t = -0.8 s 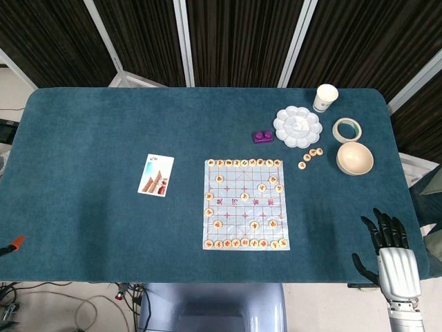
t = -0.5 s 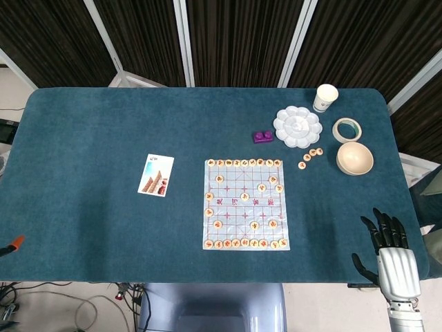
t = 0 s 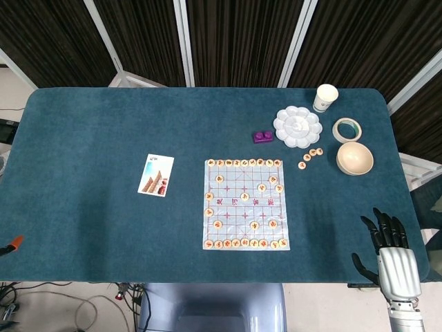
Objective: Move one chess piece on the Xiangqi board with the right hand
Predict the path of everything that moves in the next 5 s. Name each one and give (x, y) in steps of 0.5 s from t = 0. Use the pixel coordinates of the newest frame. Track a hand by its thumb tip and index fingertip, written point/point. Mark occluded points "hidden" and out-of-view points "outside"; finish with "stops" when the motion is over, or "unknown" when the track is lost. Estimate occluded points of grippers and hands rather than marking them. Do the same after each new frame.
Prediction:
right robot hand: (354, 254)/(361, 216) (350, 248)/(355, 210) (331, 225)/(331, 188) (290, 205)/(286, 175) (268, 197)/(263, 172) (265, 193)/(262, 172) (265, 194)/(262, 175) (263, 194)/(261, 179) (263, 194)/(261, 180) stops

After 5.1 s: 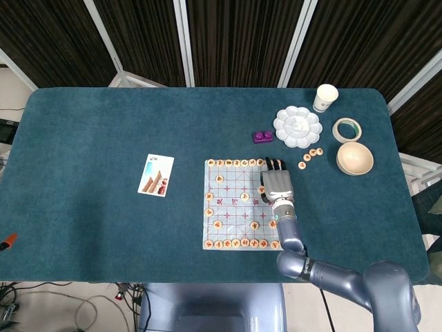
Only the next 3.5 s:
right robot hand: (262, 194)/(262, 184) (264, 189)/(264, 178) (263, 187)/(262, 176) (262, 186)/(262, 176) (263, 186)/(262, 176) (263, 186)/(262, 176) (260, 184)/(258, 168) (280, 192)/(280, 164)

